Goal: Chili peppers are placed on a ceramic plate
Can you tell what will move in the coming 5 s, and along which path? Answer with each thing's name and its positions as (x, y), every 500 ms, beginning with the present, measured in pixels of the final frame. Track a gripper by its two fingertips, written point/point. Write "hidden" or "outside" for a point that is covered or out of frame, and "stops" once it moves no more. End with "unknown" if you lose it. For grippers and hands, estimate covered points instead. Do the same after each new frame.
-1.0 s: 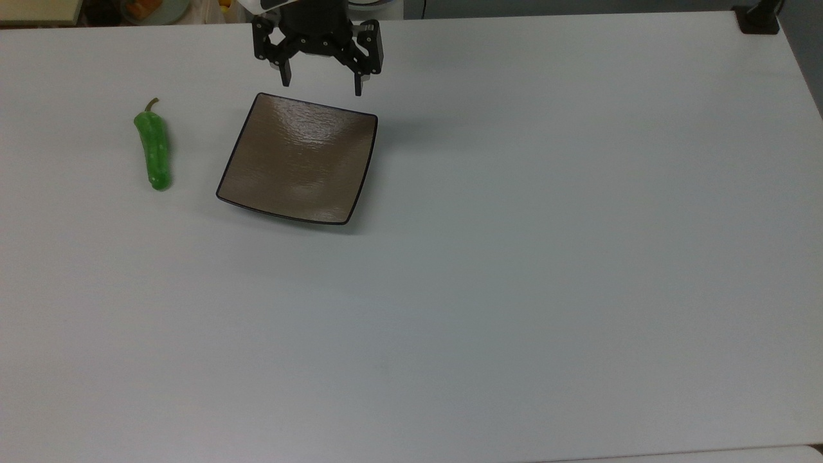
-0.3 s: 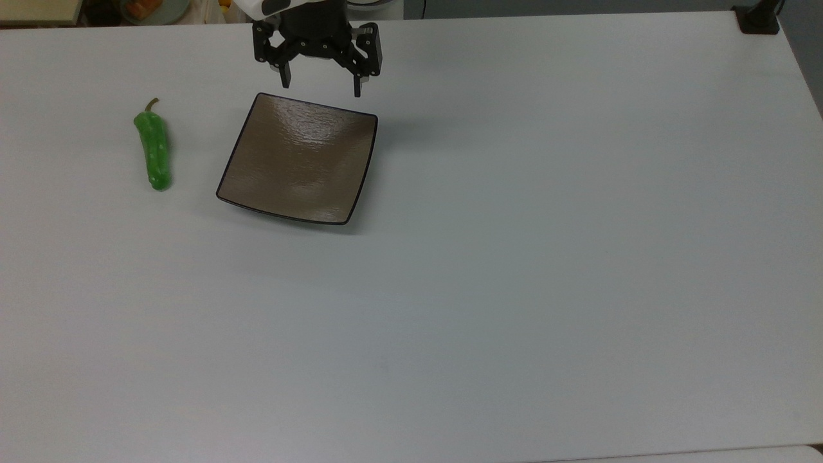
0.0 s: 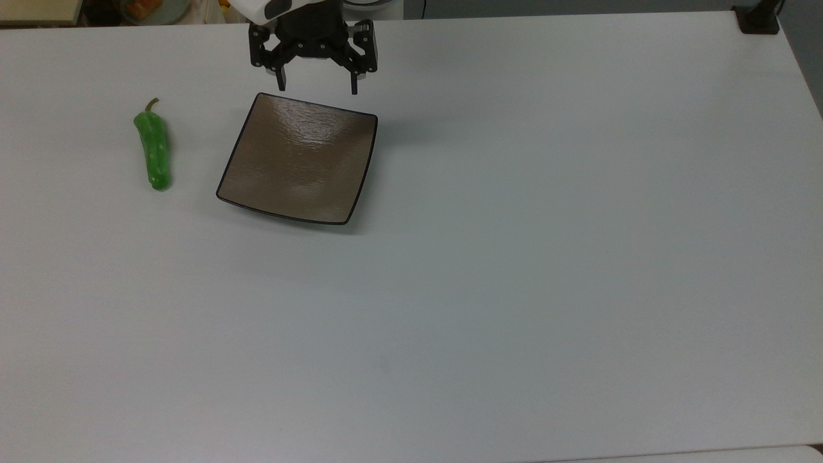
green chili pepper: (154, 147) (154, 147) (154, 147) (154, 147) (154, 147) (155, 146) (158, 144) (161, 138) (211, 144) (283, 170) (300, 172)
gripper: (285, 86)/(351, 89) (237, 85)/(303, 83) (163, 86)/(230, 85) (145, 123)/(207, 119) (125, 136)/(183, 127) (129, 148)/(183, 136) (149, 154)/(173, 148) (143, 143)/(162, 139) (214, 152)/(234, 147) (256, 162)/(298, 155) (263, 126)/(325, 129)

